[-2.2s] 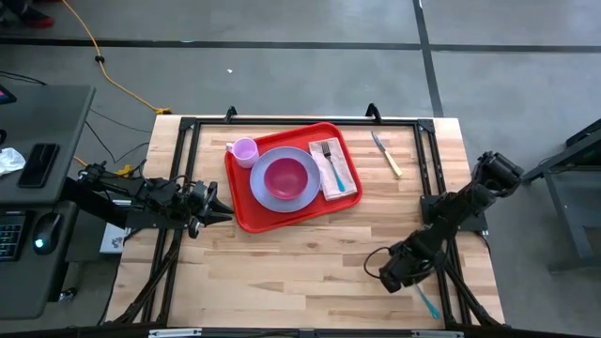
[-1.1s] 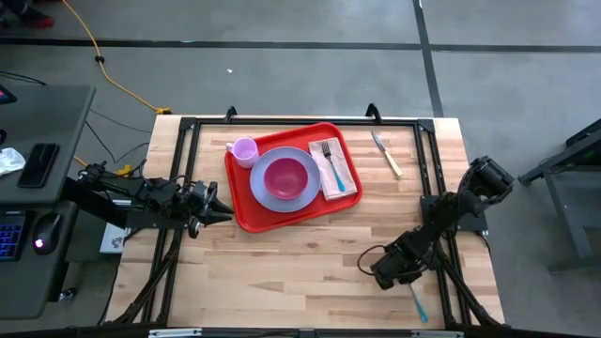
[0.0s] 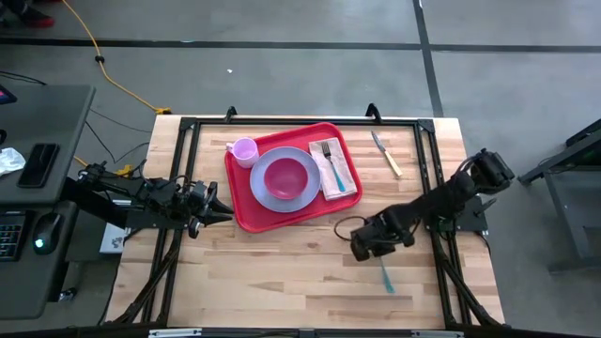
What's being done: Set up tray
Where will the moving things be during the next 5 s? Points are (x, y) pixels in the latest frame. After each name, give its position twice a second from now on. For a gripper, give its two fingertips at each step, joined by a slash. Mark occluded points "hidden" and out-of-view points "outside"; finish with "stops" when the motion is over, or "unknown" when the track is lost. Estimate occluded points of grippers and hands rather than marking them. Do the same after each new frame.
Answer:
teal-handled spoon: (382, 264) (363, 233) (349, 194) (330, 169) (326, 164) stops
robot's right gripper: (377, 256)/(377, 256) (359, 225)/(359, 225) (346, 186)/(346, 186) (325, 162)/(325, 162) (321, 159)/(321, 159) (318, 156)/(318, 156) (318, 161)/(318, 161) (318, 163)/(318, 163) (317, 161)/(317, 161) (318, 158)/(321, 158) (325, 146)/(327, 144)

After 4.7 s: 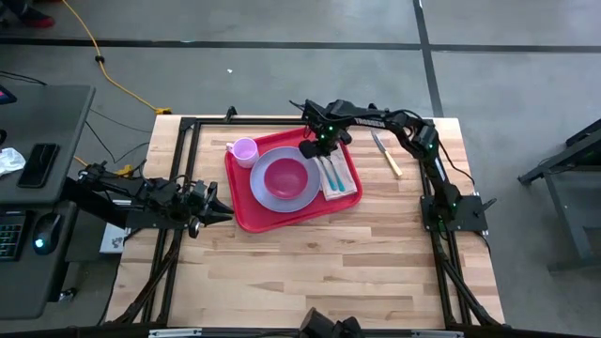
cream-handled knife: (387, 154) (387, 154) (387, 154) (387, 154) (387, 154) (387, 154) (387, 154) (387, 154) (387, 153) (379, 155) (365, 158)
robot's right gripper: (317, 157)/(320, 156) (345, 140)/(347, 139) (366, 138)/(369, 136) (390, 150)/(393, 149) (383, 150)/(386, 149) (385, 154)/(388, 153) (383, 154)/(386, 153) (384, 157)/(386, 156) (385, 157)/(386, 157) (383, 147)/(383, 147) (367, 151)/(367, 151)

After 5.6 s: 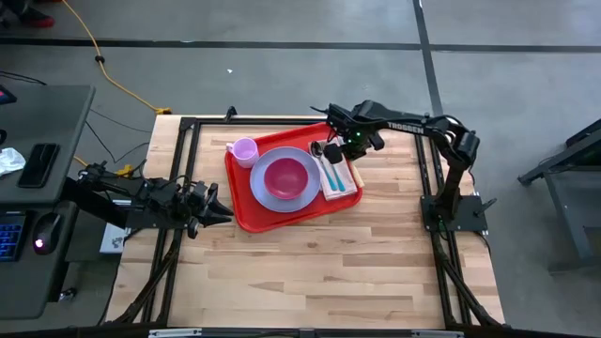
robot's right gripper: (349, 161)/(349, 161) (343, 162)/(344, 162) (339, 165)/(339, 165) (339, 167)/(339, 167) (337, 167)/(340, 167) (337, 157)/(342, 156) (340, 135)/(345, 132) (376, 120)/(381, 116) (371, 152)/(374, 149) (371, 164)/(373, 162) (378, 166)/(379, 164)

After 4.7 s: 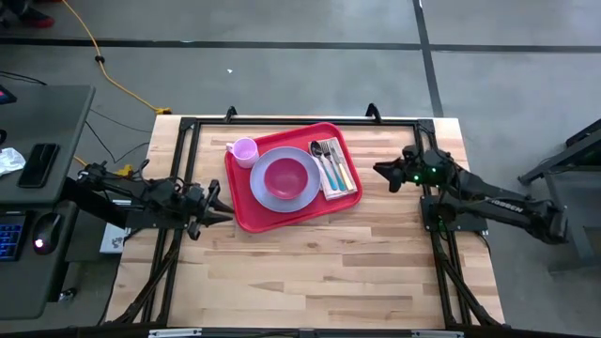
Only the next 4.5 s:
robot's left gripper: (234, 213)/(231, 220) (235, 206)/(233, 213) (237, 203)/(236, 210) stops

